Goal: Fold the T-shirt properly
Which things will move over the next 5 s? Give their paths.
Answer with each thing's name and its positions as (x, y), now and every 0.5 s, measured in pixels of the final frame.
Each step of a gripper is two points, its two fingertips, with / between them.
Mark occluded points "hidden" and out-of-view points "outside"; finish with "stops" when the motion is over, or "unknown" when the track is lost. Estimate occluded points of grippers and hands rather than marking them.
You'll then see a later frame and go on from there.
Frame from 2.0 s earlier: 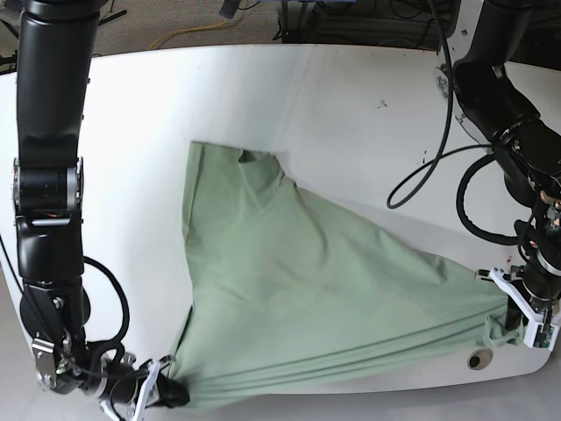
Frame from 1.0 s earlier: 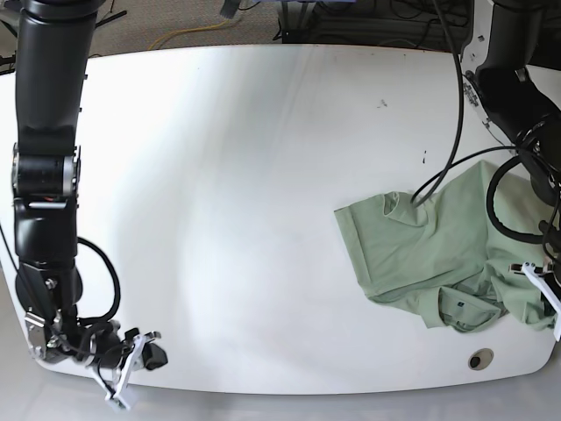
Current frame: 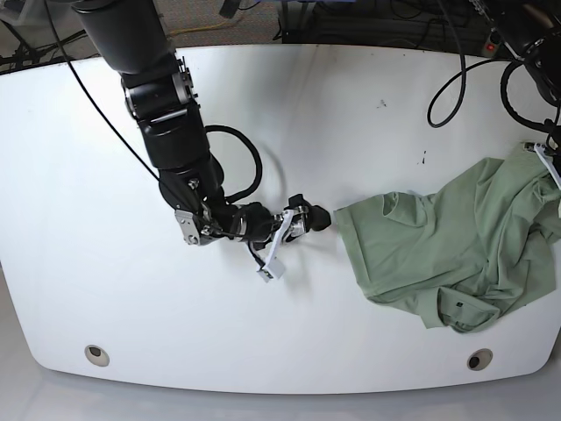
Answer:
green T-shirt: (458, 246) (459, 245) (460, 241) (462, 238) (463, 237) (440, 232) (381, 220) (311, 203) (279, 193) stops
robot's left gripper: outside outside/(555, 185) (528, 223)/(495, 213) (542, 213)/(509, 204) (549, 200)/(516, 193) (549, 201)/(516, 194) (520, 208)/(489, 196) (477, 208)/(446, 191) (466, 205)/(435, 190) (467, 198)/(436, 182) (467, 199)/(436, 183)
robot's right gripper: (320, 226)/(294, 233) (336, 222)/(310, 229) (326, 228)/(300, 235) (361, 227)/(332, 232) (360, 225)/(345, 227) (336, 227)/(335, 227) (236, 213)/(236, 213) (144, 171)/(143, 171) (130, 149)/(123, 148) (139, 221)/(109, 213) (170, 232)/(139, 240)

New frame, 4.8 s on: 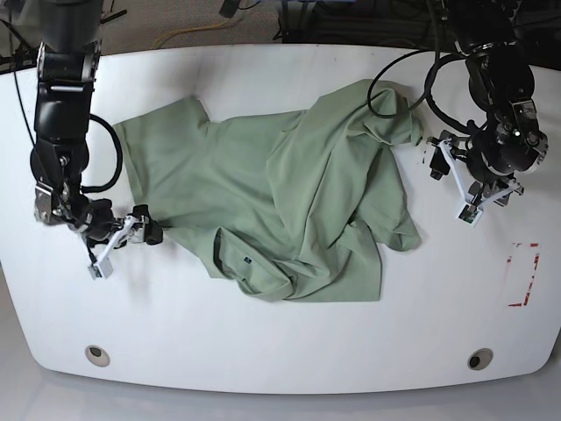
green T-shirt: (276, 192) (276, 192) (276, 192) (276, 192) (276, 192) (276, 192) (273, 195) (273, 195) (302, 220) (304, 299) (333, 349)
robot's left gripper: (467, 199)/(435, 183) (467, 199)/(436, 183) (468, 215)/(436, 205) (429, 235)/(400, 231) (402, 237)/(375, 234) (378, 228)/(373, 227) (392, 229)/(391, 229) (394, 229)/(392, 229) (422, 248)/(421, 248) (451, 328)/(449, 328) (506, 376)/(504, 376)
robot's right gripper: (157, 245)/(126, 246) (180, 227)/(149, 240) (196, 232)/(189, 235) (195, 232)/(194, 233) (196, 232)/(194, 233) (196, 233)/(194, 233) (189, 240)/(188, 240) (190, 237)/(189, 237) (172, 277)/(171, 277) (146, 362)/(144, 362) outside

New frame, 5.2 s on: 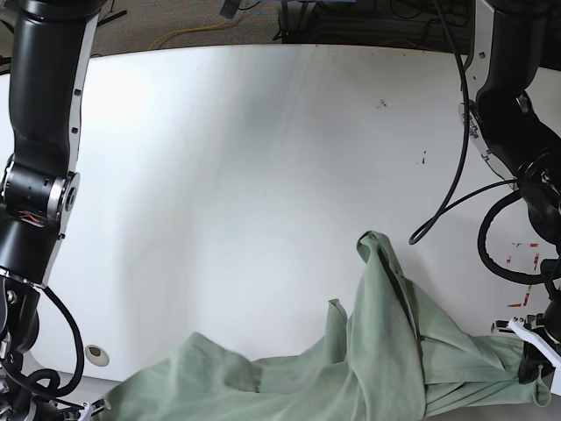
green T-shirt: (349, 368) (334, 299) (310, 239) (296, 209) (294, 203) (294, 203) (294, 202) (294, 201) (294, 201) (294, 201) (289, 210)
robot's left gripper: (531, 386)/(529, 386) (510, 332)/(508, 332) (486, 239)/(484, 239) (478, 188)/(476, 187) (477, 187)/(475, 186) (476, 188)/(474, 187) (472, 186)/(471, 186) (472, 186)/(470, 186) (472, 186)/(470, 186) (472, 187)/(471, 187) (477, 214)/(475, 214)
robot's right gripper: outside (104, 359)/(103, 360) (132, 236)/(131, 236) (135, 173)/(118, 177) (159, 226)/(127, 237) (211, 270)/(183, 284) (230, 268)/(203, 278) (246, 254)/(220, 265) (267, 246)/(241, 262) (269, 247)/(260, 252) (226, 258)/(225, 259)

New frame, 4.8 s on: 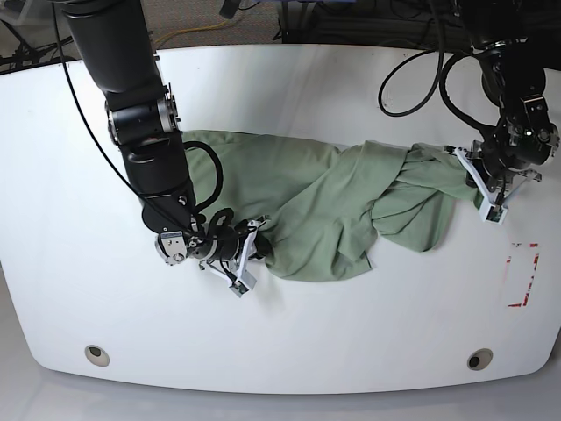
green T-shirt: (295, 201) (289, 229) (308, 295) (301, 335) (305, 296) (311, 228) (300, 193) (298, 185) stops
robot's left gripper: (473, 193)/(472, 192) (472, 256)/(471, 256) (481, 330)/(479, 330) (536, 370)/(534, 370) (520, 334)/(518, 334) (496, 252)/(495, 251) (491, 184)/(489, 184) (490, 174)/(488, 174) (489, 174)/(488, 173) (487, 174)/(485, 174) (477, 173)/(475, 173)
robot's right gripper: (265, 249)/(264, 250) (192, 308)/(191, 309) (127, 400)/(125, 401) outside (85, 362)/(84, 362) (117, 242)/(116, 243) (131, 171)/(130, 171) (157, 131)/(131, 140) (158, 167)/(119, 179) (174, 231)/(138, 239) (226, 251)/(196, 258)

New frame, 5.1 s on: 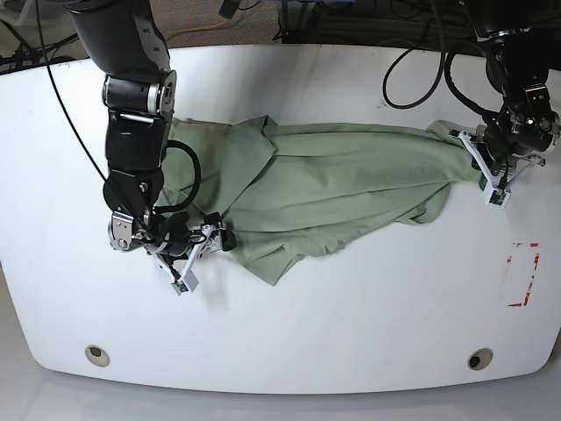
green T-shirt: (296, 184) (295, 183) (295, 184) (290, 208) (285, 246) (290, 257) (296, 268) (302, 250) (298, 212) (300, 193) (302, 188)
robot's left gripper: (478, 173)/(477, 173) (478, 173)/(476, 172) (478, 177)/(477, 176) (474, 229)/(472, 229) (496, 327)/(495, 327) (529, 392)/(527, 392) (518, 351)/(516, 350) (482, 214)/(480, 213) (477, 154)/(476, 153) (475, 139)/(474, 138) (470, 132)/(469, 131)
robot's right gripper: (230, 246)/(200, 254) (272, 240)/(243, 250) (259, 239)/(257, 240) (223, 277)/(221, 278) (156, 393)/(155, 393) outside (126, 365)/(125, 365) (133, 205)/(131, 206) (143, 141)/(142, 141) (152, 118)/(151, 118) (150, 116)/(145, 117)

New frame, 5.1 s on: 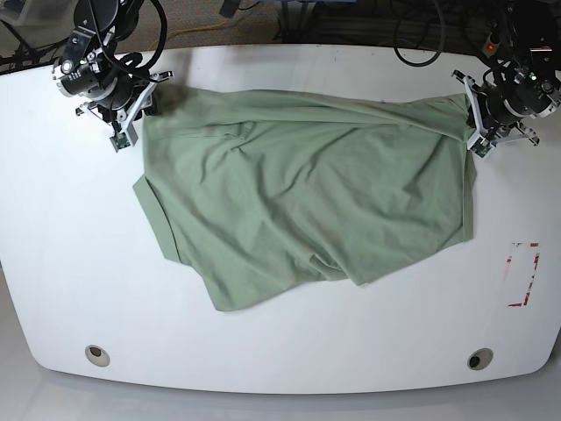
green T-shirt: (302, 187) (310, 184) (311, 183) (312, 183) (313, 184) (313, 184) (313, 183) (313, 183) (310, 182) (308, 198) (307, 221)
robot's left gripper: (474, 133)/(472, 132) (485, 139)/(465, 123) (496, 136)/(478, 123) (507, 141)/(489, 129) (511, 147)/(491, 137) (526, 156)/(485, 145) (517, 130)/(479, 126) (507, 122)/(471, 119) (470, 134)/(468, 134) (479, 183)/(477, 182) (478, 282)/(477, 281)
robot's right gripper: (151, 111)/(138, 115) (157, 109)/(129, 109) (171, 125)/(150, 120) (185, 150)/(172, 145) (187, 150)/(186, 149) (180, 149)/(179, 149) (180, 149)/(179, 149) (180, 149)/(179, 149) (180, 149)/(178, 149) (136, 158)/(134, 158) (120, 249)/(118, 250)

